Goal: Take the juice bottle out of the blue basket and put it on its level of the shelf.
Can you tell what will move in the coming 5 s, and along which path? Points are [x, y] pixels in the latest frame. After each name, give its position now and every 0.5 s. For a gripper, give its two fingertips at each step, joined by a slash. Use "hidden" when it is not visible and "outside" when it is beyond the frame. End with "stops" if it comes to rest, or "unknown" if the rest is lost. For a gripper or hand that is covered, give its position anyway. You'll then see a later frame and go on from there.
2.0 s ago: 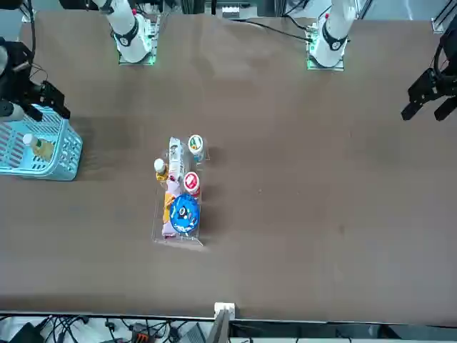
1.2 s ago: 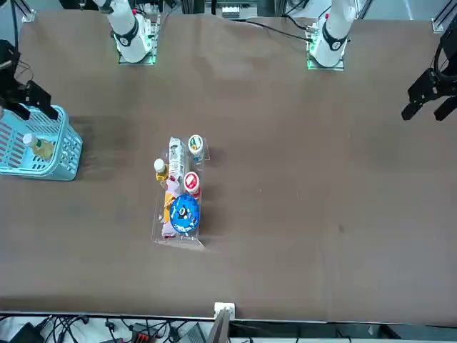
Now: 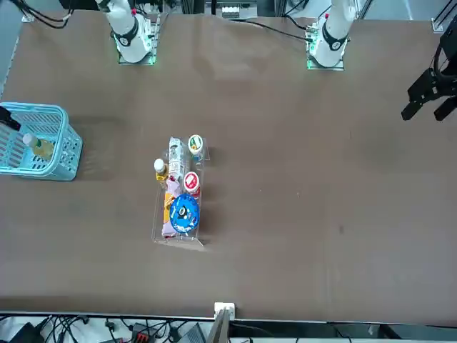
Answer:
yellow juice bottle with white cap: [40, 147] [40, 147] [40, 147] [40, 147] [40, 147] [40, 147] [40, 147] [40, 147] [40, 147] [39, 147] [30, 139]
left gripper: [19, 129]/[0, 126] [21, 130]/[0, 129] [27, 136]/[4, 134] [34, 140]/[11, 139] [39, 143]/[15, 141] [40, 144]/[19, 142] [40, 145]/[22, 143] [41, 145]/[24, 144] [41, 145]/[24, 144] [41, 145]/[24, 144] [28, 135]/[15, 135]

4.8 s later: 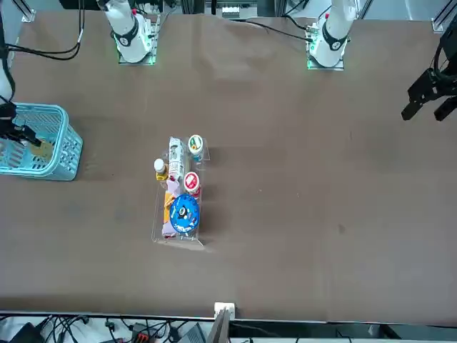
yellow juice bottle with white cap: [39, 146] [21, 131] [5, 119] [8, 129] [33, 145] [58, 161] [81, 176] [104, 191] [123, 198] [136, 198] [146, 200]
left gripper: [40, 144]/[23, 144] [16, 125]/[8, 126] outside outside outside [70, 156]/[55, 173] [81, 164]/[67, 181] [104, 179]/[92, 197] [122, 187]/[112, 205] [134, 188]/[126, 207] [144, 191]/[138, 208]

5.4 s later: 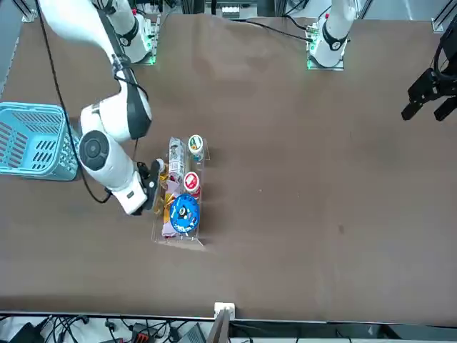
left gripper: [152, 192]/[146, 209] [157, 194]/[152, 211] [159, 195]/[154, 212] [160, 196]/[155, 213] [159, 195]/[152, 218] [150, 190]/[138, 227] [131, 184]/[114, 220] [111, 174]/[91, 202] [101, 159]/[74, 179] [82, 130]/[53, 136] [76, 108]/[47, 112]

